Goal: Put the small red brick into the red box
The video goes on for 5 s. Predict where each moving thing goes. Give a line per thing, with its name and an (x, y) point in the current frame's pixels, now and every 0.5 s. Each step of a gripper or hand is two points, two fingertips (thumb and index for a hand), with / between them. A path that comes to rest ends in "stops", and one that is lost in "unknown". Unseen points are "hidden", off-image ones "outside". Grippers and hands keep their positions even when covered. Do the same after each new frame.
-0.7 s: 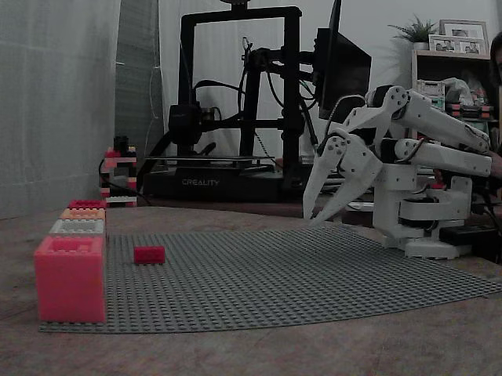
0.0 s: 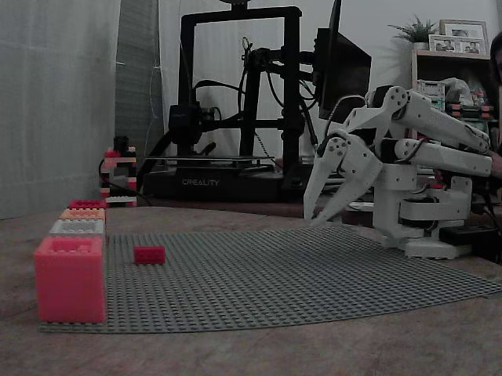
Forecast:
small red brick: (149, 255) (149, 255) (149, 255) (149, 255) (149, 255) (148, 253) (135, 220) (107, 161) (94, 179) hidden hidden
human hand: outside outside (464, 121)/(457, 123) (459, 119)/(451, 120) (456, 120)/(447, 121) (455, 120)/(447, 121) (457, 119)/(449, 120) (454, 119)/(446, 121) (445, 120)/(438, 125) (444, 119)/(437, 125) outside
gripper: (310, 223)/(310, 223) (275, 208)/(275, 208) (197, 217)/(193, 216) (159, 240)/(152, 242) (159, 253)/(152, 255) (156, 258)/(151, 259) (142, 244)/(139, 243) (101, 155)/(98, 150) (90, 185)/(87, 180) (87, 190)/(81, 180) (108, 168)/(108, 168)

